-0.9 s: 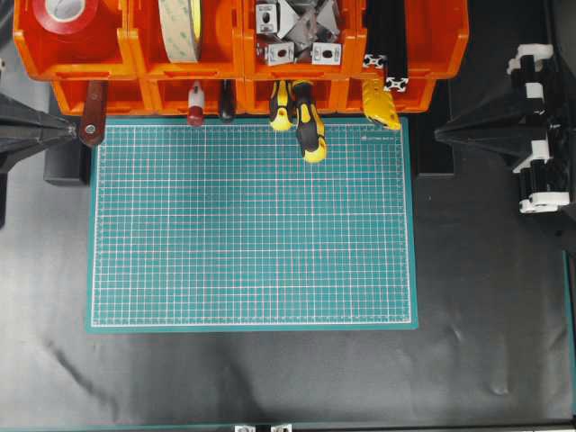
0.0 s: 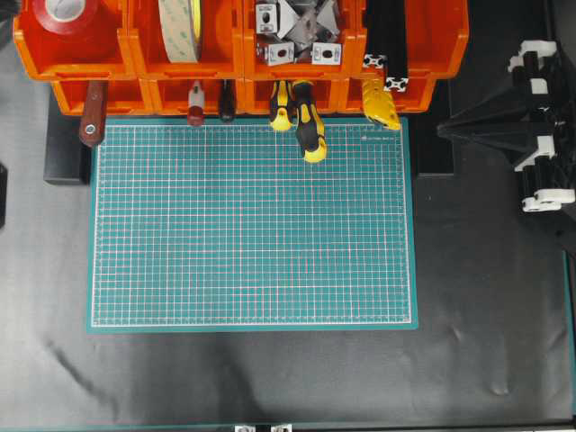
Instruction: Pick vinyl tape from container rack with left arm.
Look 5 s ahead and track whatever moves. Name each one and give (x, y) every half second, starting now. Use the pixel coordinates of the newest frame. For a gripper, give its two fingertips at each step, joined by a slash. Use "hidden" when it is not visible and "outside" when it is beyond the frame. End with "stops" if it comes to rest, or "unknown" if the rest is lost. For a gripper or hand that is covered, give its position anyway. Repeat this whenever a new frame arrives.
red vinyl tape roll: (65, 6) (65, 6) (65, 6) (65, 6) (65, 6) (65, 6) (60, 1) (121, 127) (191, 260) (216, 238) (222, 242)
robot's left gripper: (27, 4)/(28, 12) (53, 20)/(53, 32) outside/(60, 67) outside/(80, 70) (81, 1)/(84, 73) (82, 26)/(83, 48) outside/(75, 22) (84, 143)/(77, 172) (194, 279)/(185, 302) (218, 256)/(212, 274) (225, 250)/(220, 267)
robot's right gripper: (452, 131)/(451, 119) (453, 142)/(451, 129) (453, 147)/(451, 135) (453, 148)/(452, 136) (453, 149)/(452, 137) (454, 149)/(452, 137) (455, 149)/(453, 137) (458, 148)/(456, 135) (467, 146)/(465, 134) (473, 143)/(471, 130) (474, 143)/(472, 130)

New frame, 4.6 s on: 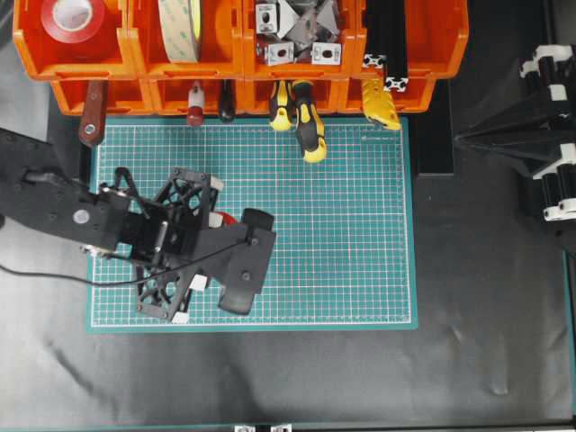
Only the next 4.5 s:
red vinyl tape roll: (220, 234) (223, 244) (225, 255) stops
robot's left gripper: (221, 250)/(216, 268) (224, 250)/(219, 267) (240, 231)/(223, 293) (209, 227)/(191, 293) (124, 204)/(100, 277) (20, 157)/outside outside outside outside (3, 126)/outside

